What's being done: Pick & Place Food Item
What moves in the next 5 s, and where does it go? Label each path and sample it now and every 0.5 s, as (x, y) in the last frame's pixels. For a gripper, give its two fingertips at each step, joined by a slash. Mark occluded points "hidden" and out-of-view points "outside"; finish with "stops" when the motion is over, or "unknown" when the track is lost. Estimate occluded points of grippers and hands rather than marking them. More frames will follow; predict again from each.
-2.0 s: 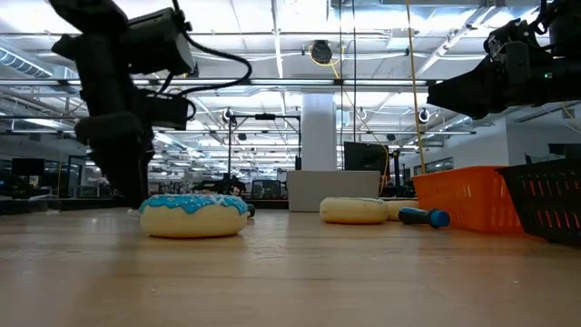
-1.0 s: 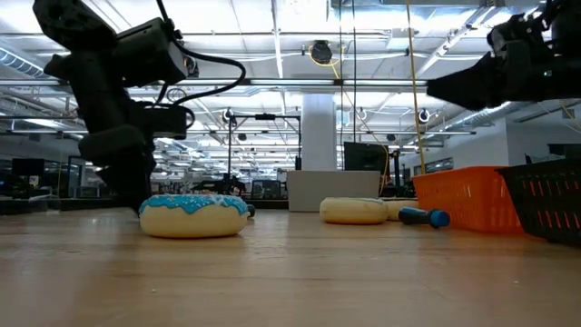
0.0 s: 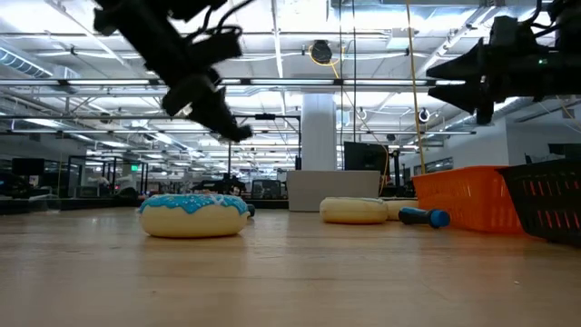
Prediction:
small dark bottle with white cap: (235, 133) (271, 120) (307, 108) (315, 105) (316, 106) (327, 102) (354, 92) (459, 101) (490, 134) hidden hidden
robot's left gripper: (243, 137)/(242, 139) (292, 85)/(292, 89) (320, 103)/(321, 111) (318, 108)/(318, 115) (323, 105)/(323, 113) (323, 96)/(325, 107) (296, 86)/(305, 94) (280, 127)/(290, 125) (281, 115)/(291, 109) (283, 114)/(293, 106) (247, 77)/(252, 68)
robot's right gripper: (435, 80)/(435, 92) (422, 86)/(424, 102) (364, 86)/(367, 103) (330, 85)/(337, 105) (331, 96)/(336, 109) (333, 101)/(334, 104) (352, 82)/(352, 85) (457, 90)/(454, 94) (485, 122)/(481, 124) (490, 133)/(476, 138) (454, 93)/(442, 103)

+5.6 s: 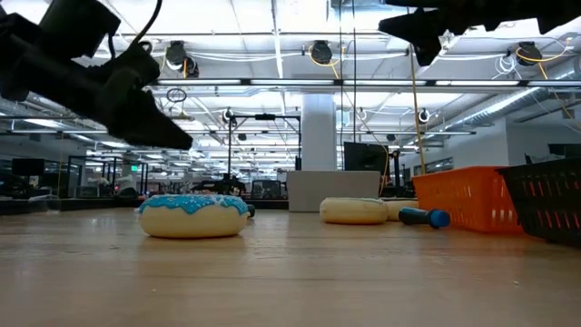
small dark bottle with white cap: hidden hidden hidden hidden hidden (206, 157) (276, 91) (306, 84) (321, 75) (324, 67) (323, 70)
robot's left gripper: (193, 146)/(193, 141) (156, 192)/(159, 193) (149, 209)/(152, 210) (142, 224)/(146, 228) (145, 226)/(146, 227) (216, 152)/(217, 153) (291, 101)/(292, 100) (324, 88)/(327, 81) (329, 76)/(331, 66) stops
robot's right gripper: (394, 5)/(387, 23) (368, 46)/(367, 56) (363, 70)/(362, 75) (368, 80)/(367, 84) (370, 82)/(370, 87) (367, 76)/(367, 82) (350, 91)/(347, 91) (340, 92)/(336, 78) (340, 83)/(337, 69) stops

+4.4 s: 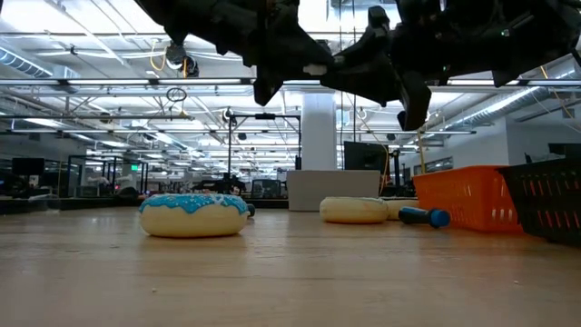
small dark bottle with white cap: (324, 66) (323, 69) (322, 73) (322, 73) (325, 85) (361, 81) (451, 119) hidden hidden hidden hidden
robot's left gripper: (329, 75)/(330, 65) (328, 77)/(329, 68) (328, 78)/(329, 68) (327, 78)/(329, 68) (330, 77)/(333, 65) (293, 56)/(298, 43) (265, 118)/(269, 111) (256, 135)/(260, 128) (250, 141)/(253, 136) (205, 182)/(202, 185) (199, 214)/(189, 221)
robot's right gripper: (339, 81)/(337, 72) (339, 80)/(338, 75) (340, 72)/(338, 61) (341, 75)/(339, 68) (341, 80)/(340, 76) (362, 78)/(361, 76) (464, 100)/(461, 103) (467, 142)/(462, 144) (460, 133)/(451, 138) (452, 109)/(441, 116) (451, 102)/(440, 110)

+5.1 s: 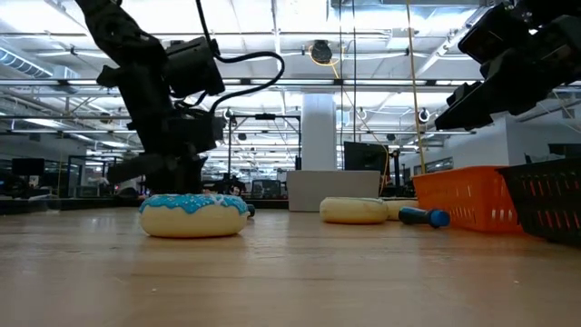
small dark bottle with white cap: hidden hidden (250, 141) (291, 109) (317, 90) (320, 90) (322, 90) (321, 83) (346, 99) (436, 82) (496, 153)
robot's left gripper: (200, 218)/(190, 225) (198, 223)/(193, 227) (256, 141)/(255, 145) (299, 74)/(299, 78) (331, 92)/(330, 99) (334, 86)/(334, 92) (334, 87)/(334, 93) (330, 71)/(332, 82) (307, 20)/(318, 22) (263, 76)/(275, 70) (254, 92)/(266, 84)
robot's right gripper: (451, 102)/(439, 109) (450, 101)/(439, 109) (417, 65)/(412, 74) (380, 71)/(380, 84) (348, 73)/(351, 91) (346, 77)/(349, 91) (347, 83)/(348, 88) (347, 84)/(348, 87) (359, 84)/(359, 87) (439, 67)/(436, 70) (486, 130)/(482, 132)

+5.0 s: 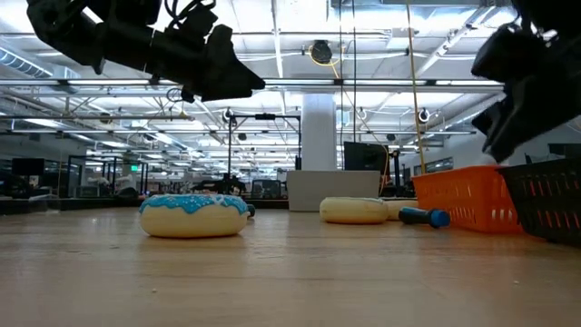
small dark bottle with white cap: (241, 211) (241, 211) (241, 211) (241, 211) (241, 211) (241, 211) (266, 182) (314, 110) (324, 93) stops
robot's left gripper: (254, 92)/(266, 84) (256, 92)/(267, 84) (245, 131)/(255, 121) (228, 176)/(239, 172) (230, 208)/(243, 208) (229, 221)/(240, 224) (261, 191)/(264, 193) (320, 107)/(322, 111) (329, 88)/(330, 92) stops
robot's right gripper: (486, 130)/(482, 132) (485, 141)/(475, 147) (452, 65)/(436, 75) (415, 41)/(410, 50) (413, 47)/(408, 55) (413, 47)/(408, 55) (410, 53)/(407, 61) (396, 104)/(397, 112) (366, 70)/(364, 97) (337, 75)/(337, 99) (337, 76)/(336, 93)

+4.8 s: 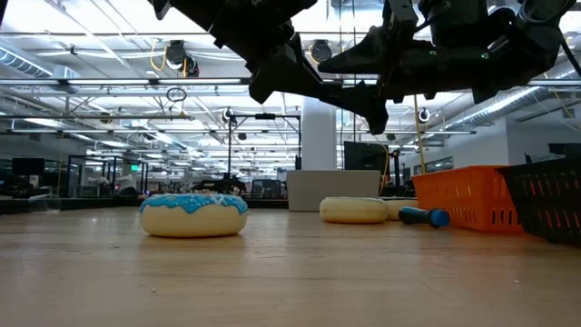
small dark bottle with white cap: (324, 90) (323, 89) (322, 88) (329, 64) (397, 46) hidden (502, 124) hidden hidden hidden hidden
robot's left gripper: (326, 89)/(327, 94) (326, 88)/(327, 93) (323, 86)/(326, 92) (302, 58)/(309, 61) (240, 58)/(247, 51) (224, 60)/(231, 49) (225, 62)/(232, 49) (225, 62)/(232, 49) (225, 63)/(232, 50) (225, 64)/(232, 50) (224, 74)/(230, 62)
robot's right gripper: (336, 74)/(336, 94) (336, 81)/(336, 91) (336, 83)/(336, 88) (341, 68)/(340, 73) (393, 41)/(389, 46) outside (506, 79)/(498, 86) (484, 144)/(478, 148) (460, 106)/(450, 112) (405, 120)/(404, 121) (399, 178)/(395, 174)

